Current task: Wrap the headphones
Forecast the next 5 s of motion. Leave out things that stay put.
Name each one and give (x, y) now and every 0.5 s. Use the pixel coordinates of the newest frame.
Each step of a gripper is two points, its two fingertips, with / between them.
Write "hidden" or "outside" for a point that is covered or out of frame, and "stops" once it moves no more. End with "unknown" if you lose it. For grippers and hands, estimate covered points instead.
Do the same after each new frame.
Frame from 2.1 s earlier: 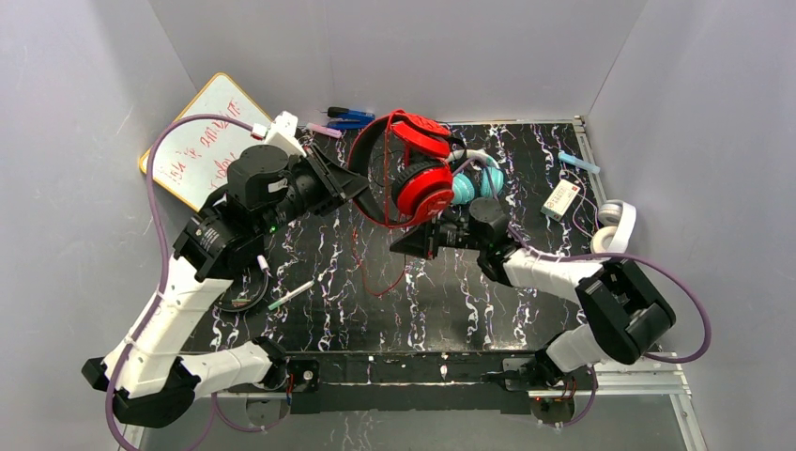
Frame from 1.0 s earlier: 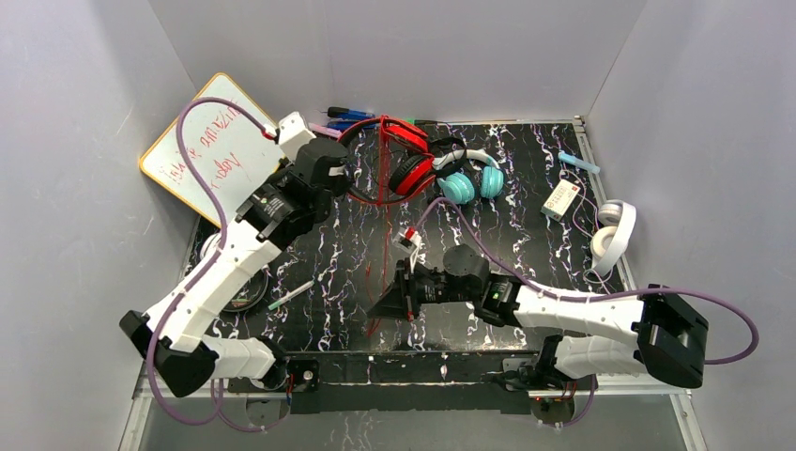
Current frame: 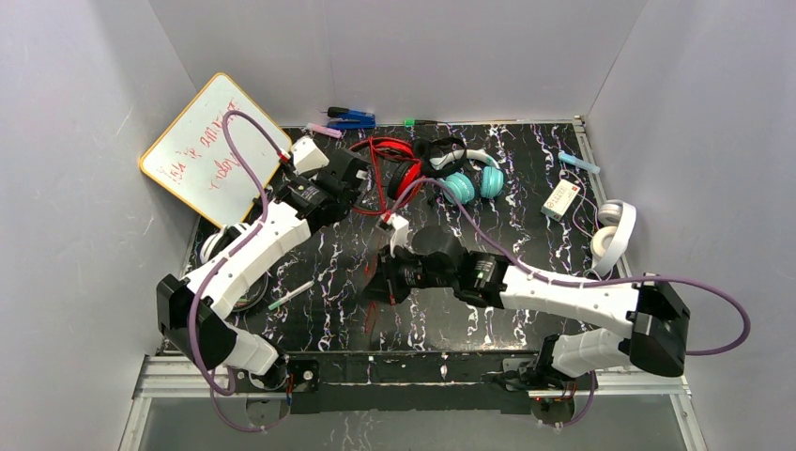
red headphones: (386, 174) (374, 210) (369, 236) (374, 251) (387, 242) (400, 234) (404, 218) (405, 202) (405, 195) stops
robot's left gripper: (335, 196)/(340, 194) (307, 209)/(312, 209) (327, 222)/(332, 225) (332, 234)/(336, 237) (346, 231)/(350, 233) (361, 216)/(366, 217) (359, 214)/(364, 215) (362, 198)/(367, 198) (361, 194)/(366, 194) stops
robot's right gripper: (359, 296)/(359, 296) (375, 246)/(375, 246) (406, 230)/(407, 229) (418, 222)/(418, 222) (426, 230)/(426, 230) (423, 231)/(423, 231) (417, 233)/(417, 233) (412, 244)/(413, 243) (411, 242)/(415, 237) (414, 238)/(424, 229) (410, 241)/(423, 232)

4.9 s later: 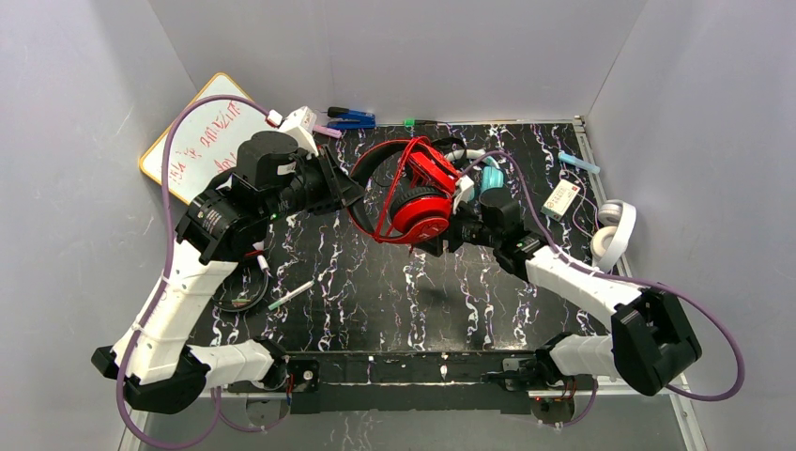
red headphones: (402, 191) (400, 186) (391, 175) (373, 176) (357, 178) (359, 206) (361, 227) (362, 242) (359, 252) stops
robot's left gripper: (358, 191)/(363, 191) (357, 190)/(362, 190) (350, 184)/(354, 182) (344, 188)/(348, 185) (309, 196)/(314, 193) (309, 215)/(314, 214) (315, 224)/(320, 225) (321, 227)/(326, 229) stops
robot's right gripper: (411, 241)/(424, 232) (413, 232)/(413, 232) (410, 253)/(410, 253) (374, 283)/(374, 283) (360, 290)/(360, 290) (352, 263)/(352, 263) (369, 241)/(369, 241) (373, 256)/(373, 256) (378, 262)/(379, 262) (382, 261)/(383, 260) (380, 255)/(381, 254)

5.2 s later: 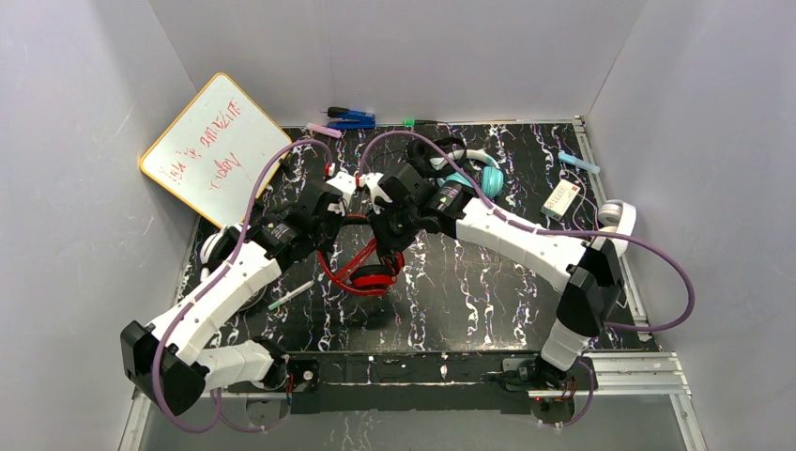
red headphones: (361, 254) (368, 252) (378, 253) (386, 247) (390, 244) (389, 249) (388, 252) (387, 250) (386, 248) (379, 249) (378, 247)
robot's left gripper: (325, 232)/(329, 234) (337, 225)/(342, 228) (348, 225)/(353, 228) (348, 225)/(352, 227) (352, 221)/(357, 223) (347, 225)/(351, 228) (349, 227)/(354, 229) (350, 227)/(354, 230) (345, 225)/(350, 228) (333, 230)/(338, 232) (331, 233)/(336, 234)
robot's right gripper: (378, 254)/(380, 253) (373, 263)/(375, 262) (376, 255)/(380, 252) (372, 252)/(386, 243) (383, 248)/(404, 236) (393, 235)/(410, 226) (364, 234)/(375, 229) (357, 232)/(363, 230) (363, 231)/(363, 231) (386, 234)/(386, 234) (390, 250)/(391, 249)

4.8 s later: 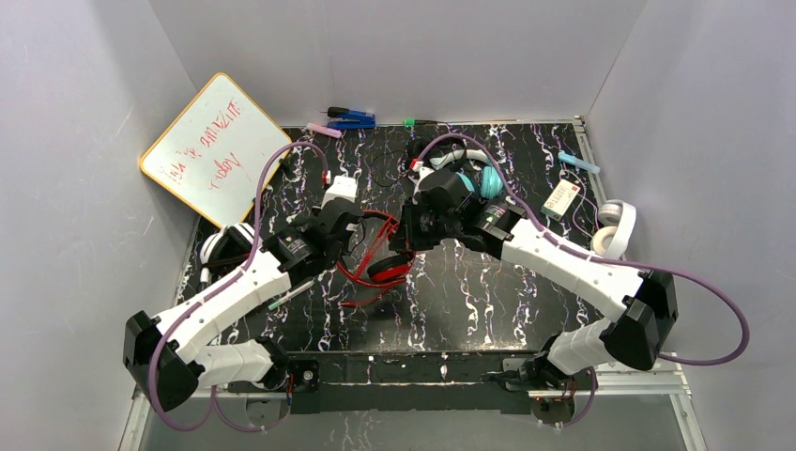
red headphones: (376, 248) (383, 244) (390, 240) (397, 210) (406, 195) (409, 184) (412, 182) (412, 179) (410, 172) (395, 176) (385, 179)
robot's left gripper: (331, 233)/(336, 235) (336, 233)/(341, 234) (344, 230)/(349, 231) (346, 207)/(351, 207) (355, 192)/(361, 192) (358, 181)/(363, 181) (360, 180)/(365, 180) (359, 180)/(365, 180) (357, 178)/(362, 177) (349, 195)/(353, 192) (340, 206)/(344, 203)
robot's right gripper: (390, 247)/(390, 247) (418, 231)/(423, 230) (447, 274)/(454, 273) (424, 274)/(440, 271) (424, 256)/(447, 250) (420, 233)/(436, 228) (421, 226)/(429, 224) (421, 221)/(421, 221) (403, 256)/(403, 256) (393, 273)/(393, 273) (381, 248)/(381, 248)

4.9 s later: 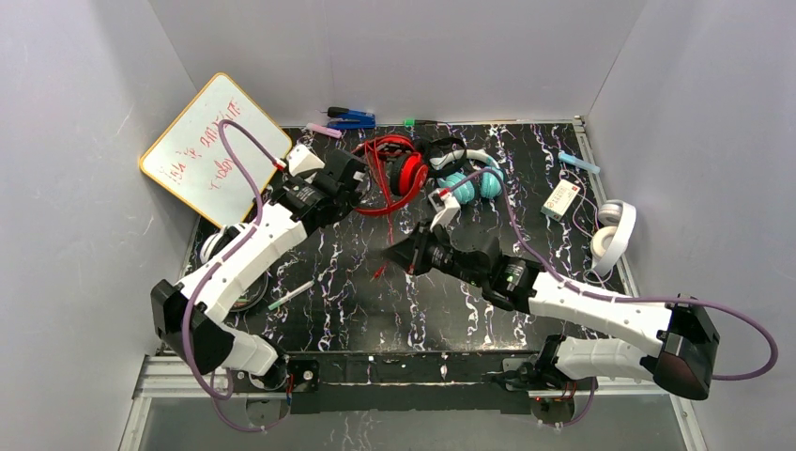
red headphones: (387, 174) (381, 196) (386, 199) (387, 200) (387, 200) (387, 201) (388, 209) (390, 215) (389, 214) (390, 214) (388, 220)
robot's left gripper: (342, 202)/(346, 199) (333, 217)/(338, 214) (346, 223)/(350, 220) (348, 221)/(352, 219) (348, 223)/(352, 221) (347, 224)/(351, 221) (345, 227)/(349, 225) (346, 231)/(351, 230) (348, 232)/(352, 230) (348, 232)/(352, 230) (345, 239)/(350, 237)
robot's right gripper: (382, 252)/(382, 252) (386, 222)/(386, 222) (387, 208)/(387, 208) (378, 205)/(378, 205) (386, 208)/(386, 208) (390, 206)/(390, 206) (376, 222)/(377, 221) (366, 235)/(376, 234) (368, 242)/(378, 241) (373, 235)/(381, 234) (395, 215)/(406, 213)

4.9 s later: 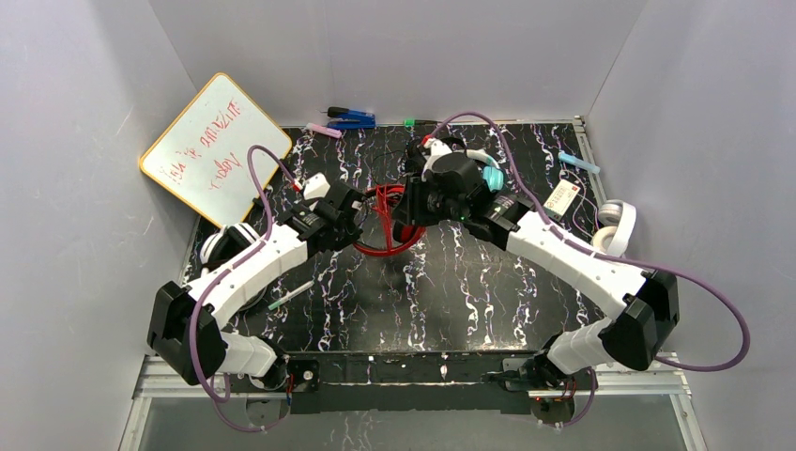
red headphones: (388, 219) (386, 228) (348, 222) (304, 221) (295, 221) stops
black headphones: (434, 158) (434, 158) (434, 158) (434, 158) (434, 158) (434, 158) (434, 158) (434, 158) (434, 158) (436, 157) (446, 134)
robot's left gripper: (346, 238)/(350, 236) (342, 245)/(347, 243) (310, 245)/(314, 243) (274, 253)/(277, 250) (265, 253)/(274, 243) (254, 233)/(268, 216) (310, 238)/(344, 223) (329, 261)/(362, 257) (321, 251)/(356, 252) (325, 249)/(359, 250) (326, 244)/(359, 244)
robot's right gripper: (392, 215)/(402, 214) (398, 223)/(411, 221) (409, 229)/(422, 225) (424, 230)/(437, 226) (431, 234)/(445, 231) (430, 234)/(445, 231) (426, 240)/(452, 236) (436, 225)/(468, 224) (447, 156)/(471, 159) (461, 162)/(472, 164) (480, 124)/(481, 124)

